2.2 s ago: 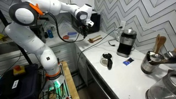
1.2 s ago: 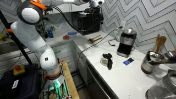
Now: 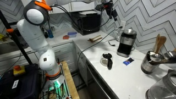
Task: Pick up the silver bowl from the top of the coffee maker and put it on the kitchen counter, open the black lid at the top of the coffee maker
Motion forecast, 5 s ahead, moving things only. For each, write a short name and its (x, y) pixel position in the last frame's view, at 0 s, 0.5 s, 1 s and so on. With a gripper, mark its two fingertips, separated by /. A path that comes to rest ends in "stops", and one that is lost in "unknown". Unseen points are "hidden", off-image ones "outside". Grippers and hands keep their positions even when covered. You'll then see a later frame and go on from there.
silver bowl: (130, 32) (130, 32) (130, 32) (130, 32) (130, 32) (130, 32) (128, 32) (128, 30) (129, 29) (128, 27) (121, 24)
gripper: (116, 21)/(112, 19) (122, 28)/(120, 23) (124, 31)/(123, 25) (125, 35)/(125, 28) (127, 37)/(127, 30) (128, 37)/(128, 32) (129, 36)/(128, 35) (129, 34)/(129, 33) (130, 32)/(130, 32) (130, 30)/(130, 30) (123, 24)/(123, 24)

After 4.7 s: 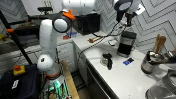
silver bowl: (127, 24) (116, 25) (113, 27) (111, 31) (106, 41) (104, 46) (105, 47) (105, 48) stops
gripper: (128, 26)/(128, 26) (117, 26)/(117, 26) (113, 29)/(113, 29) (111, 33)/(111, 33) (106, 43)/(106, 43) (105, 48)/(105, 48) (106, 50)/(106, 50) (107, 51)/(107, 51) (107, 51)/(107, 51) (107, 51)/(107, 51) (109, 50)/(108, 47)

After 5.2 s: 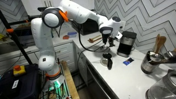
black coffee maker lid: (129, 35) (129, 35) (129, 35) (129, 35) (129, 35) (129, 35) (129, 35) (129, 34) (130, 34) (130, 32) (131, 30)
gripper: (110, 47)/(109, 43) (116, 38)/(114, 32) (119, 35)/(117, 29) (122, 35)/(121, 29) (124, 38)/(124, 30) (126, 39)/(127, 32) (127, 40)/(129, 33) (128, 39)/(130, 31) (129, 38)/(131, 30) (129, 36)/(131, 28) (131, 31)/(131, 23)

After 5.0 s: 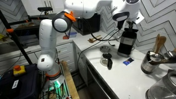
black coffee maker lid: (131, 30) (132, 28) (132, 26) (133, 26) stops
gripper: (131, 31)/(131, 23) (132, 29)/(131, 22) (132, 26)/(130, 19) (132, 25)/(129, 19) (132, 23)/(128, 17) (132, 22)/(128, 16) (133, 21)/(128, 15) (134, 20)/(129, 15) (132, 19)/(127, 14) (134, 16)/(128, 12) (132, 15)/(129, 12)

